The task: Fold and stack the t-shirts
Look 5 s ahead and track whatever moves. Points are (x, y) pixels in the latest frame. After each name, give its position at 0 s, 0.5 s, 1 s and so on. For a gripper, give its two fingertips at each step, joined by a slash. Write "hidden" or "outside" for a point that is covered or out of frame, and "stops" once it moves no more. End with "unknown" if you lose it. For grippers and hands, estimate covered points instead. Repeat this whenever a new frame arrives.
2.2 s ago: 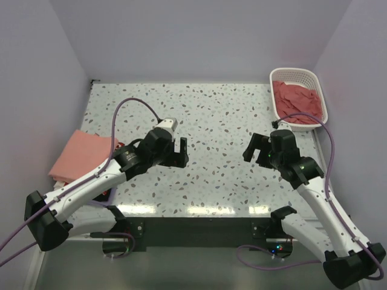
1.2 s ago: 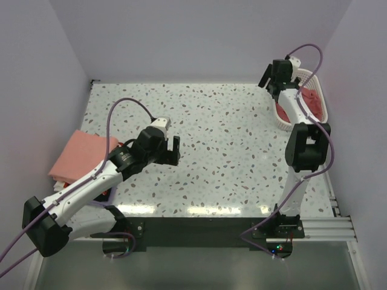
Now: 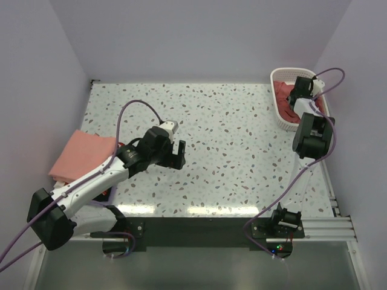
red t-shirt: (298, 103) (297, 103) (297, 103) (298, 98) (294, 88) (267, 99) (240, 133) (237, 147) (237, 147) (228, 150) (213, 153)
robot's left gripper: (165, 156)/(184, 162) (165, 157)/(185, 162) (166, 157)/(185, 163) (166, 157)/(185, 162) (162, 154)/(182, 159) (160, 153)/(180, 157) (168, 159)/(187, 161) (200, 173)/(216, 175) (234, 178)/(246, 182) (219, 177)/(219, 177) (172, 163)/(172, 163)
robot's right gripper: (295, 100)/(304, 107) (300, 103)/(300, 104) (311, 92)/(311, 93) (316, 82)/(317, 83) (320, 52)/(321, 53) (299, 36)/(300, 36) (258, 94)/(268, 107) (257, 150)/(270, 157) (259, 157)/(273, 164) (257, 160)/(269, 166) (232, 170)/(244, 170)

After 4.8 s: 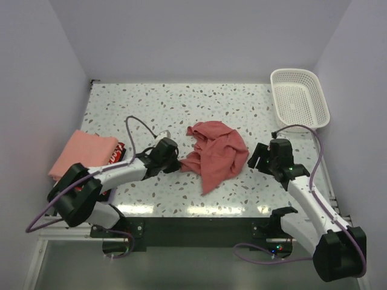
red t-shirt: (216, 153) (209, 153) (208, 153) (208, 153) (208, 153) (207, 153) (204, 153) (201, 145) (198, 133) (196, 145) (192, 117)
robot's left gripper: (181, 166)/(181, 166) (170, 166)/(170, 166) (163, 170)/(163, 170) (161, 173)/(161, 173) (161, 174)/(161, 174) (160, 175)/(160, 175) (159, 173)/(159, 173) (147, 129)/(147, 129) (101, 94)/(101, 94) (136, 76)/(136, 76) (129, 23)/(129, 23)
robot's right gripper: (248, 162)/(261, 166) (207, 182)/(219, 179) (186, 187)/(199, 184) (179, 187)/(193, 185) (175, 187)/(191, 186) (183, 185)/(190, 184) (204, 175)/(204, 175) (256, 123)/(256, 123) (343, 104)/(343, 104) (248, 75)/(248, 75) (260, 15)/(260, 15)

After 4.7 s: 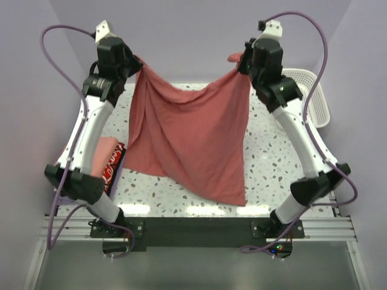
red t-shirt: (193, 135) (192, 105) (195, 97) (202, 126) stops
robot's left gripper: (138, 58)/(138, 58) (111, 26)/(111, 26) (136, 138)/(138, 137) (126, 165)/(135, 156) (128, 169)/(134, 162) (128, 171)/(134, 165) (131, 166)/(131, 166) (131, 164)/(131, 164) stops
robot's right gripper: (243, 56)/(243, 56) (281, 25)/(281, 25) (257, 146)/(260, 147) (252, 162)/(266, 170) (251, 157)/(267, 164) (251, 163)/(267, 171) (250, 169)/(264, 176) (243, 158)/(250, 161) (238, 156)/(244, 158) (234, 157)/(240, 158) (236, 158)/(236, 158)

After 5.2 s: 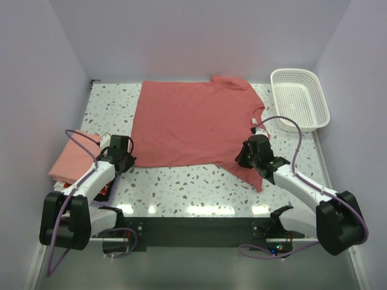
robot's left gripper: (131, 163)/(131, 163) (131, 162)/(131, 162) (131, 162)/(131, 162) (131, 163)/(131, 163) (130, 162)/(130, 162) (130, 163)/(130, 163) (130, 164)/(130, 164) (127, 165)/(127, 165) (124, 167)/(124, 167) (130, 148)/(130, 148) (134, 132)/(134, 132)
robot's right gripper: (236, 159)/(236, 159) (226, 173)/(226, 173) (227, 177)/(237, 179) (256, 168)/(268, 174) (257, 180)/(264, 186) (256, 188)/(264, 195) (257, 188)/(257, 188) (266, 176)/(266, 176) (272, 178)/(272, 178) (260, 157)/(260, 157) (255, 129)/(255, 129)

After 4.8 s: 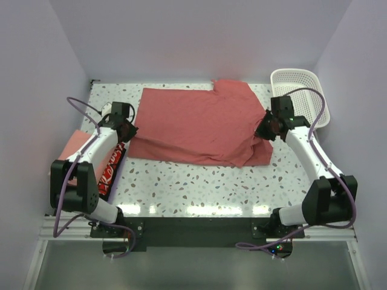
robot's left gripper: (132, 135)/(132, 135) (134, 134)/(134, 134) (132, 133)/(132, 133) (131, 133)/(131, 133) (131, 134)/(131, 134) (131, 134)/(131, 134) (131, 133)/(131, 133) (130, 133)/(130, 133) (131, 134)/(133, 131) (127, 134)/(139, 122) (128, 135)/(142, 124)
robot's right gripper: (256, 134)/(256, 134) (258, 128)/(258, 128) (259, 123)/(259, 123) (262, 122)/(262, 122) (262, 121)/(262, 121) (261, 120)/(261, 120) (262, 120)/(262, 120) (262, 117)/(262, 117) (257, 119)/(262, 122) (248, 129)/(257, 135) (239, 138)/(246, 142)

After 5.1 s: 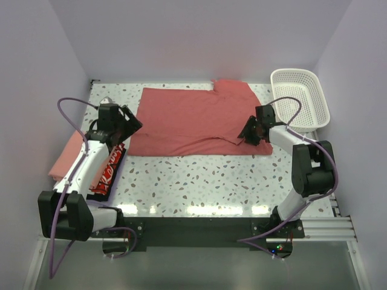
red t-shirt: (201, 121) (201, 121) (201, 121) (201, 121) (201, 121) (201, 121) (201, 121) (201, 121) (201, 121) (203, 125) (206, 136)
robot's left gripper: (128, 135)/(141, 124) (128, 138)/(141, 128) (128, 139)/(141, 129) (129, 139)/(142, 129) (130, 140)/(144, 130) (134, 151)/(146, 140) (133, 161)/(143, 150) (132, 157)/(138, 151) (133, 153)/(134, 151) (131, 156)/(131, 156) (130, 169)/(130, 169)
robot's right gripper: (239, 137)/(245, 141) (236, 139)/(241, 142) (237, 141)/(237, 141) (230, 123)/(230, 123) (221, 120)/(223, 121) (222, 116)/(232, 121) (251, 143)/(260, 150) (258, 150)/(267, 158) (261, 150)/(263, 153) (267, 153)/(267, 153) (274, 167)/(275, 167)

